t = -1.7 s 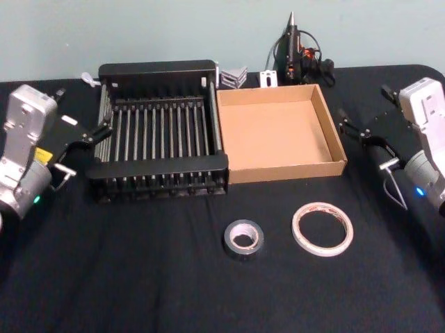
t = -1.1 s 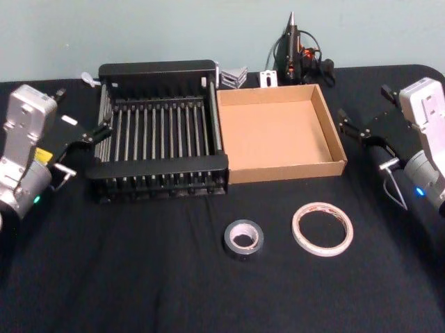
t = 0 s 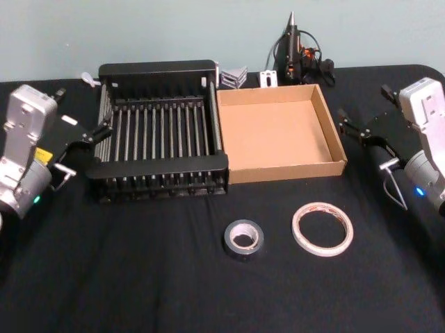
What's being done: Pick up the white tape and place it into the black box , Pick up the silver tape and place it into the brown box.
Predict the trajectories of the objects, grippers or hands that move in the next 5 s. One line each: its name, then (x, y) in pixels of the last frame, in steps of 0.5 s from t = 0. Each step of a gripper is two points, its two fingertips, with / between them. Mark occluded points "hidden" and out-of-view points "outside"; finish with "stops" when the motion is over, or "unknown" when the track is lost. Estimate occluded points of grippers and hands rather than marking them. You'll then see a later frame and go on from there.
robot's right gripper: (344, 106)/(385, 85) (345, 105)/(386, 84) (343, 112)/(384, 92) (337, 149)/(377, 130) (339, 190)/(378, 171) (336, 215)/(374, 197) (334, 221)/(370, 203) (329, 224)/(365, 205) (327, 225)/(363, 207) (327, 228)/(363, 210) (330, 226)/(360, 210)

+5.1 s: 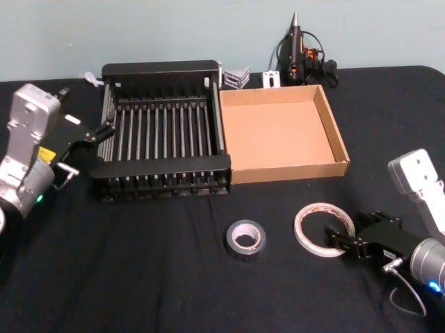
white tape roll: (323, 229) (323, 229) (323, 231) (325, 227) (326, 183) (301, 130) (248, 103) (198, 92) (169, 96) (166, 109) (173, 129)
robot's right gripper: (331, 225)/(359, 211) (340, 221)/(351, 216) (345, 220)/(349, 218) (343, 207)/(347, 205) (347, 161)/(352, 158) (321, 106)/(325, 103) (264, 78)/(268, 75) (207, 55)/(211, 52) (182, 72)/(185, 68) (181, 86)/(184, 82) (177, 87)/(186, 79)

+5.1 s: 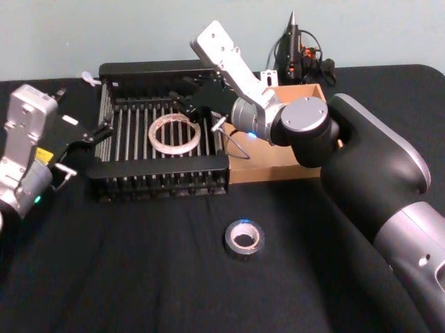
robot's right gripper: (175, 88)/(187, 77) (168, 94)/(193, 71) (169, 93)/(198, 66) (198, 75)/(230, 49) (244, 96)/(278, 69) (265, 160)/(298, 132) (261, 211)/(291, 181) (249, 230)/(276, 198) (243, 228)/(271, 197) (243, 232)/(270, 201) (244, 230)/(269, 202)

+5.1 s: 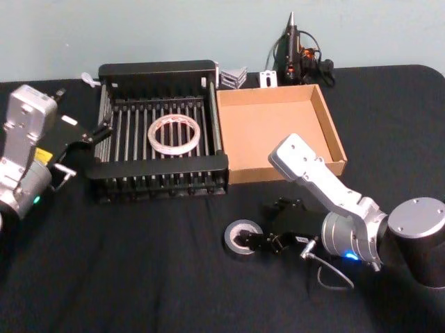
silver tape roll: (243, 240) (248, 238) (249, 234) (253, 205) (259, 159) (265, 113) (265, 112) (265, 121) stops
robot's right gripper: (246, 228)/(267, 204) (253, 221)/(262, 210) (255, 218)/(260, 213) (260, 189)/(265, 184) (282, 119)/(288, 115) (279, 88)/(285, 85) (274, 99)/(280, 97) (272, 100)/(281, 96) (263, 103)/(289, 93) (258, 102)/(293, 89) (268, 91)/(305, 73)

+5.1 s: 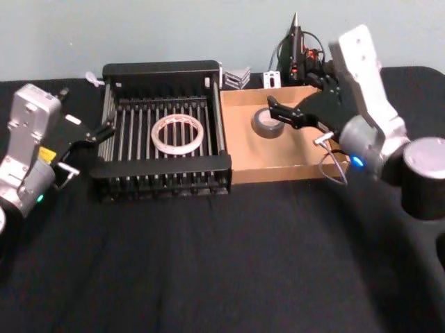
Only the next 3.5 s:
robot's right gripper: (271, 95)/(308, 75) (275, 131)/(313, 106) (273, 142)/(310, 119) stops

